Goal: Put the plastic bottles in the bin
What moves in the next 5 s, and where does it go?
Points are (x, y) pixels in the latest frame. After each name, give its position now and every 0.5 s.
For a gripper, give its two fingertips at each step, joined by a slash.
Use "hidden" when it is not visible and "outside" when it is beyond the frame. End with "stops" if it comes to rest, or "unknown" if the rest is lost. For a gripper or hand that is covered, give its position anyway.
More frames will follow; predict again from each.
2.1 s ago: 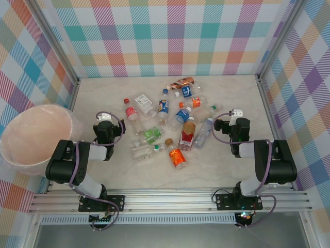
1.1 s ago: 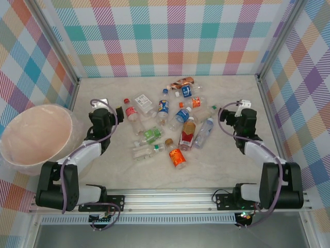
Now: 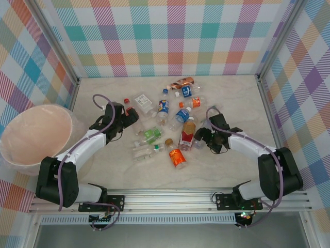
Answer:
pale blue clear bottle: (204, 133) (208, 135) (201, 128) (194, 122) (187, 117) (183, 117) (178, 118) (162, 116) (101, 104) (58, 104) (51, 116)
robot's left gripper: (118, 123)/(133, 115) (120, 125)/(135, 116) (125, 126)/(140, 117) (150, 118)/(162, 112) (173, 115)/(185, 113) (173, 110)/(186, 107) (178, 111)/(186, 109) (162, 108)/(171, 104) (91, 76)/(106, 73) (26, 90)/(42, 81) (27, 115)/(38, 104)
robot's right gripper: (197, 138)/(209, 146) (201, 142)/(212, 147) (204, 139)/(212, 141) (193, 130)/(199, 130) (182, 133)/(186, 132) (176, 131)/(181, 129) (176, 134)/(181, 131) (176, 127)/(188, 120) (192, 117)/(209, 114) (194, 116)/(212, 115) (194, 117)/(211, 116)

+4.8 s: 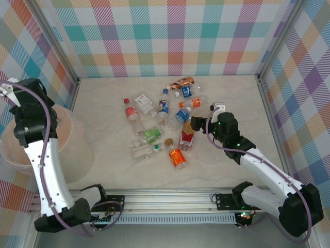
pale blue clear bottle: (47, 115) (56, 118) (63, 123) hidden hidden hidden hidden hidden hidden hidden hidden
bottle with red and gold label: (187, 134) (187, 134) (187, 134) (187, 134) (187, 134) (187, 134) (187, 134) (188, 134) (189, 134) (192, 132) (187, 127)
bin with pink liner: (45, 142) (46, 142) (53, 139) stops
robot's left gripper: (20, 107)/(33, 96) (41, 113)/(49, 102) (47, 109)/(56, 95) (51, 108)/(62, 92) (56, 102)/(69, 84) (94, 90)/(106, 77) (118, 98)/(133, 87) (125, 101)/(140, 91) (128, 103)/(143, 93) (132, 110)/(147, 100) (150, 115)/(163, 108)
robot's right gripper: (194, 117)/(211, 116) (193, 116)/(211, 115) (193, 117)/(210, 116) (194, 122)/(211, 124) (193, 133)/(209, 138) (184, 137)/(199, 143) (179, 140)/(196, 144) (183, 140)/(199, 144) (184, 143)/(198, 144) (190, 147)/(201, 147) (185, 141)/(195, 139)

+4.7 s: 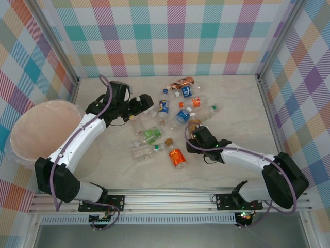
bottle with red and gold label: (194, 131) (183, 125) (172, 123) (171, 124) (163, 119) (153, 111) hidden hidden (59, 128) (62, 132) hidden
robot's left gripper: (136, 112)/(151, 104) (158, 115)/(170, 109) (166, 121)/(178, 115) (169, 120)/(177, 116) (164, 118)/(172, 114) (132, 99)/(144, 95) (89, 89)/(105, 85) (36, 96)/(54, 87) (36, 119)/(49, 108) (46, 138)/(55, 127) (47, 138)/(59, 122)
robot's right gripper: (190, 144)/(201, 144) (179, 140)/(188, 138) (168, 137)/(176, 134) (166, 137)/(174, 133) (164, 137)/(177, 129) (177, 126)/(193, 121) (181, 124)/(198, 122) (179, 125)/(196, 123) (176, 125)/(193, 122) (174, 123)/(190, 118) (173, 121)/(190, 117)

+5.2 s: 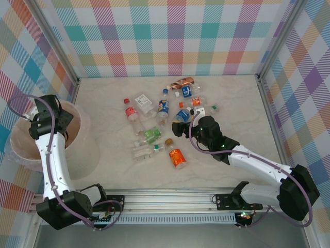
orange-label bottle with gold cap: (176, 154) (176, 154) (176, 154) (175, 155) (175, 154) (176, 151) (185, 137) (182, 127) (176, 120) (175, 117) (168, 115)
robot's left gripper: (49, 136)/(61, 118) (59, 123)/(74, 105) (95, 103)/(108, 91) (135, 105)/(150, 98) (133, 105)/(149, 98) (132, 106)/(148, 98) (141, 113)/(155, 104) (165, 117)/(177, 110) (175, 115)/(183, 109) (176, 112)/(183, 108) (172, 111)/(179, 107)
robot's right gripper: (174, 122)/(191, 118) (178, 143)/(193, 138) (175, 160)/(190, 152) (174, 165)/(187, 157) (173, 165)/(184, 158) (176, 161)/(184, 155) (182, 146)/(192, 144) (176, 137)/(184, 135) (168, 129)/(175, 126) (168, 129)/(175, 125) (167, 132)/(179, 123)

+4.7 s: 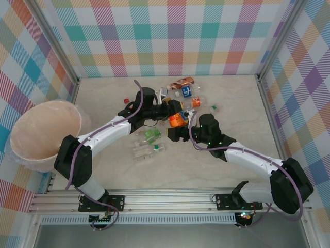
orange-label bottle with gold cap: (175, 117) (163, 114) (142, 109) (113, 101) hidden (34, 112) (34, 128) hidden hidden hidden hidden
robot's left gripper: (177, 112)/(183, 108) (164, 106)/(171, 102) (137, 99)/(146, 96) (101, 84)/(114, 81) (65, 81)/(81, 77) (22, 101)/(37, 93) (24, 122)/(37, 116) (12, 140)/(28, 130) (29, 133)/(47, 118) (66, 107)/(82, 93) (103, 100)/(114, 91)
robot's right gripper: (167, 129)/(177, 125) (171, 130)/(184, 120) (184, 124)/(201, 120) (185, 124)/(203, 121) (185, 125)/(202, 123) (183, 124)/(201, 122) (183, 122)/(201, 119) (184, 122)/(202, 119) (191, 121)/(209, 120) (202, 116)/(219, 121) (200, 113)/(216, 121)

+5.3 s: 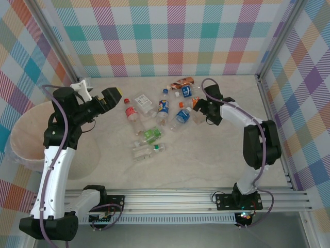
clear green-capped bottle with cream label: (207, 114) (207, 114) hidden hidden (205, 120) (195, 117) (179, 115) (175, 115) (169, 114) (157, 111) (135, 106)
robot's left gripper: (109, 99)/(121, 92) (107, 101)/(122, 94) (109, 101)/(123, 94) (121, 102)/(135, 96) (149, 105)/(163, 101) (167, 106)/(180, 101) (173, 103)/(184, 99) (174, 101)/(180, 99) (169, 100)/(175, 98) (153, 95)/(160, 93) (129, 85)/(137, 83)
robot's right gripper: (198, 109)/(213, 119) (194, 111)/(207, 118) (202, 120)/(210, 125) (206, 126)/(214, 130) (198, 125)/(206, 127) (188, 125)/(195, 125) (174, 122)/(180, 121) (172, 124)/(177, 122) (173, 123)/(184, 119) (188, 117)/(204, 115) (192, 115)/(209, 115)

